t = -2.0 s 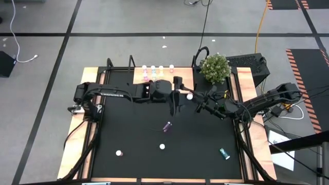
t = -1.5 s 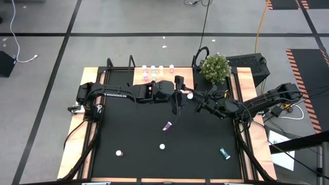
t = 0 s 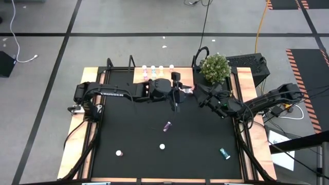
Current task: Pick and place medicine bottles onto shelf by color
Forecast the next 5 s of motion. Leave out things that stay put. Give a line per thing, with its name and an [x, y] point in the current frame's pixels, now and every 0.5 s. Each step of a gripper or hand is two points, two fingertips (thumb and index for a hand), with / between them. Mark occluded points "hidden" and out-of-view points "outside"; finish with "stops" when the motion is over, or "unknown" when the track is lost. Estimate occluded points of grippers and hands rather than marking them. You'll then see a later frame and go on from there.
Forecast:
pink medicine bottle: [187, 91] hidden hidden hidden hidden hidden hidden hidden hidden hidden [173, 77]
left gripper: [191, 93]/[191, 88] [184, 88]/[185, 83] [177, 83]/[178, 78] [172, 79]/[173, 75] [173, 79]/[173, 74] [174, 79]/[173, 73] [177, 77]/[173, 68] [180, 79]/[177, 69] [183, 81]/[180, 70] [159, 106]/[159, 94] [129, 136]/[131, 124]
right gripper: [191, 95]/[194, 87] [193, 97]/[196, 90] [195, 99]/[197, 94] [196, 101]/[198, 97] [194, 99]/[197, 95] [192, 97]/[196, 94] [192, 101]/[195, 97] [189, 116]/[189, 109] [186, 131]/[184, 121] [175, 145]/[174, 135] [161, 159]/[162, 149]

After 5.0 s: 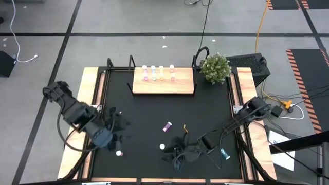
left gripper: [129, 136]/[131, 124] [127, 153]/[130, 141] [138, 146]/[139, 135] [135, 139]/[137, 128] [133, 133]/[135, 121] [130, 143]/[132, 133] [135, 146]/[137, 136] [138, 142]/[141, 133] [142, 139]/[145, 130] [145, 137]/[148, 128] [145, 137]/[149, 128]
right gripper: [161, 159]/[162, 149] [168, 153]/[171, 144] [176, 148]/[176, 139] [163, 147]/[163, 137] [150, 146]/[150, 136] [144, 143]/[145, 133] [157, 134]/[158, 125] [159, 133]/[161, 124] [162, 131]/[163, 122] [163, 129]/[163, 120] [163, 128]/[161, 121]

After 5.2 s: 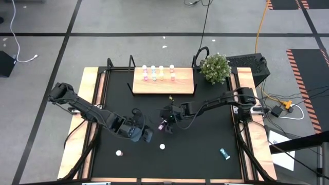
purple medicine bottle: [162, 125] [162, 126] hidden hidden hidden [169, 123] [167, 124] [156, 125] [150, 124] [146, 120] [142, 117]
left gripper: [145, 138]/[149, 128] [140, 138]/[143, 128] [138, 137]/[142, 128] [138, 137]/[141, 128] [138, 137]/[142, 128] [140, 136]/[144, 126] [143, 134]/[145, 124] [141, 126]/[140, 117] [141, 122]/[138, 113] [141, 121]/[139, 112] [141, 119]/[140, 111]
right gripper: [163, 127]/[160, 121] [161, 130]/[159, 125] [163, 130]/[160, 127] [166, 129]/[163, 126] [170, 127]/[167, 124] [172, 125]/[167, 121] [169, 126]/[165, 122] [158, 127]/[157, 123] [151, 127]/[151, 122] [146, 124]/[148, 120] [142, 122]/[144, 117]

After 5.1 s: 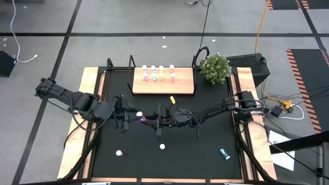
purple medicine bottle: [141, 117] [141, 110] [141, 104] hidden hidden hidden hidden hidden hidden hidden hidden
left gripper: [141, 119]/[140, 111] [141, 112]/[140, 105] [142, 104]/[140, 98] [146, 95]/[144, 90] [149, 86]/[148, 81] [148, 85]/[147, 81] [146, 86]/[145, 82] [144, 87]/[143, 83] stops
right gripper: [141, 122]/[143, 117] [151, 120]/[153, 112] [161, 118]/[163, 108] [172, 114]/[174, 105] [183, 111]/[185, 102] [185, 111]/[187, 102] [183, 111]/[186, 103] [182, 111]/[185, 103] stops

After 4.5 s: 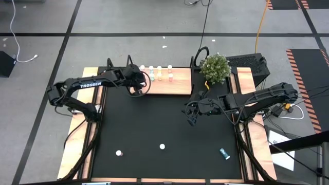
left gripper: [142, 87]/[141, 83] [142, 87]/[141, 83] [143, 87]/[142, 82] [144, 87]/[142, 80] [147, 86]/[144, 77] [151, 96]/[150, 88] [147, 120]/[147, 113] [149, 134]/[149, 127] [149, 141]/[152, 133] [153, 141]/[156, 133] [160, 133]/[161, 125]
right gripper: [181, 112]/[185, 104] [180, 111]/[183, 104] [180, 111]/[183, 104] [180, 112]/[183, 104] [180, 116]/[183, 109] [189, 130]/[190, 124] [209, 148]/[207, 143] [221, 157]/[216, 151] [226, 156]/[221, 152] [226, 156]/[222, 151] [216, 150]/[214, 145]

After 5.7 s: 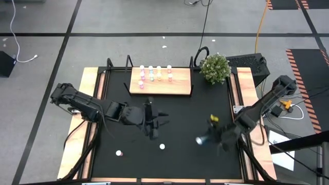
blue medicine bottle: [203, 139] [188, 121] [176, 107] [175, 105] [175, 105] [175, 106] [175, 106] [175, 106] [175, 104] [175, 102] [174, 100]
left gripper: [169, 122]/[169, 115] [170, 113]/[172, 104] [171, 107]/[174, 96] [174, 109]/[177, 98] [175, 109]/[178, 100] [176, 109]/[178, 100] [176, 109]/[178, 100] [176, 109]/[178, 100] [176, 107]/[178, 102] [176, 104]/[177, 99] [175, 102]/[177, 98]
right gripper: [204, 142]/[202, 136] [188, 125]/[189, 120] [176, 111]/[178, 107] [175, 110]/[177, 105] [175, 110]/[177, 106] [175, 110]/[177, 106] [175, 110]/[177, 106] [175, 110]/[177, 106] [175, 109]/[177, 105] [175, 109]/[178, 103] [175, 108]/[178, 102]
human hand: outside outside outside outside [156, 7]/[154, 13] [77, 24]/[74, 31] [13, 37]/[11, 44] outside outside outside outside

